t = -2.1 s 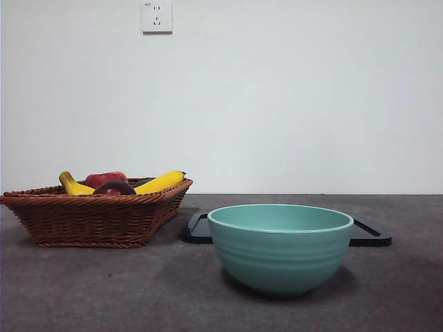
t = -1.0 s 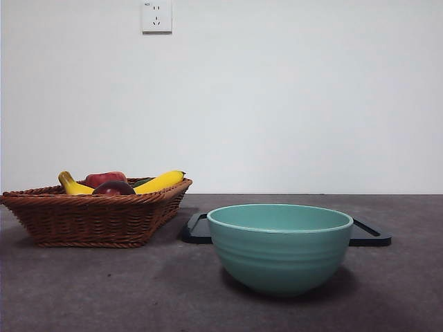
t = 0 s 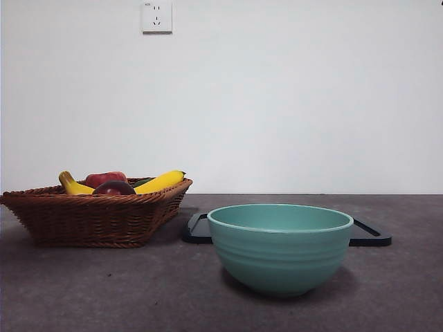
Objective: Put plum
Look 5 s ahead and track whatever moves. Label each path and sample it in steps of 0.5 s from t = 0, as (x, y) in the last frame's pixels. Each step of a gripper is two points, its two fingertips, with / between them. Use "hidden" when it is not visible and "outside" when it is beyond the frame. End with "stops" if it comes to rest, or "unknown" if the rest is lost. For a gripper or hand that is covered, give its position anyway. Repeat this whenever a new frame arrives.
dark red plum: (114, 201) (114, 201) (114, 201) (114, 201) (114, 201) (114, 201) (114, 201) (114, 199) (120, 171) (184, 84) (263, 177)
left gripper: outside outside outside outside (60, 83)/(116, 55) (74, 139)/(130, 123) (91, 192)/(145, 183) (92, 209)/(138, 202) (107, 182)/(140, 176) (168, 99)/(209, 92) (250, 190)/(287, 189)

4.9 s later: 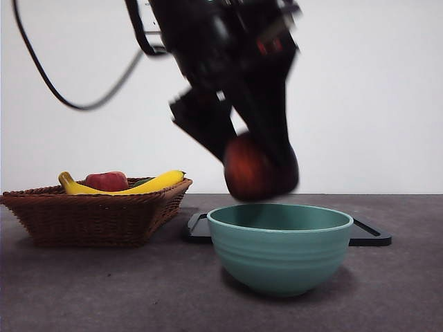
dark red plum: (261, 167) (273, 217) (278, 235) (278, 237) (278, 237) (278, 237) (278, 237) (278, 237) (280, 213) (284, 154) (274, 200)
teal bowl: (280, 249) (280, 249) (280, 249) (280, 249) (280, 249) (280, 249) (280, 249) (280, 249) (281, 223) (284, 159) (273, 206)
left gripper: (248, 180)/(285, 177) (261, 229)/(295, 233) (262, 235)/(297, 246) (211, 96)/(250, 84) (134, 56)/(172, 19) (123, 88)/(154, 19) (122, 94)/(151, 18) stops
right gripper: outside outside outside outside outside outside outside (318, 191)/(354, 208) (311, 212)/(327, 217) (315, 155)/(320, 157) (301, 198)/(306, 200)

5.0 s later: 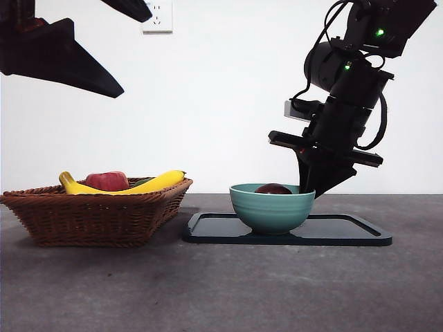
dark red plum: (273, 203) (272, 203) (272, 203) (272, 203) (272, 203) (272, 203) (272, 203) (272, 203) (269, 203) (272, 173) (211, 14)
left gripper: (123, 93)/(152, 18) (123, 93)/(152, 18) (123, 93)/(152, 18) (123, 93)/(152, 18) (123, 93)/(152, 18) (196, 52)/(233, 3) (248, 137)/(284, 123) (256, 183)/(288, 178) (261, 211)/(289, 206) (265, 175)/(292, 170) (205, 19)/(236, 11)
right gripper: (300, 201)/(305, 202) (307, 100)/(332, 106) (395, 0)/(419, 1) (408, 0)/(431, 6) (412, 0)/(435, 8) stops

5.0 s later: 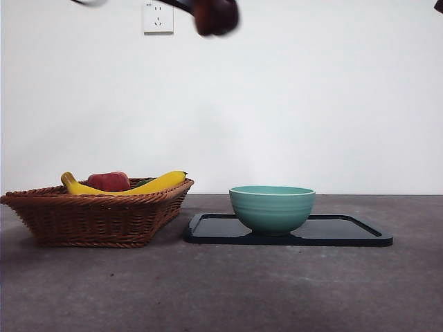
dark red plum: (216, 15) (130, 44) (105, 149) (109, 197) (107, 201) stops
teal bowl: (271, 209) (271, 209) (271, 209) (271, 209) (271, 209) (271, 209) (271, 209) (271, 209) (271, 209) (271, 208) (278, 174)
left gripper: (205, 19)/(236, 11) outside (97, 149)/(130, 146) (101, 200)/(135, 199) (101, 179)/(135, 173) (96, 96)/(125, 83) (62, 23)/(90, 3) (62, 19)/(90, 0) stops
right gripper: (412, 0)/(435, 8) (412, 0)/(435, 8) (412, 0)/(435, 8) (411, 0)/(435, 8) (410, 0)/(433, 8) (409, 0)/(432, 7) (408, 0)/(431, 7) (392, 21)/(421, 49) (300, 113)/(331, 127) (292, 181)/(313, 187) (310, 169)/(316, 171)

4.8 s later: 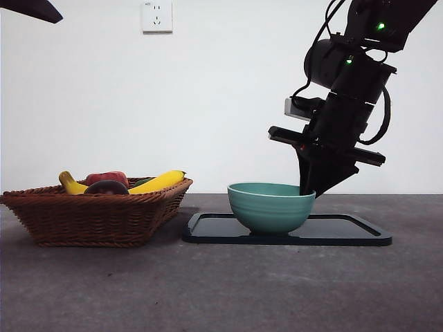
teal bowl: (271, 207) (289, 117) (301, 116) (294, 232) (286, 257) stops
right gripper: (301, 201)/(306, 203) (327, 114)/(334, 117) (338, 111)/(347, 114) (324, 216)/(334, 219) (317, 218)/(330, 223) (311, 112)/(344, 122) (355, 0)/(387, 7) (363, 0)/(394, 8) outside outside outside

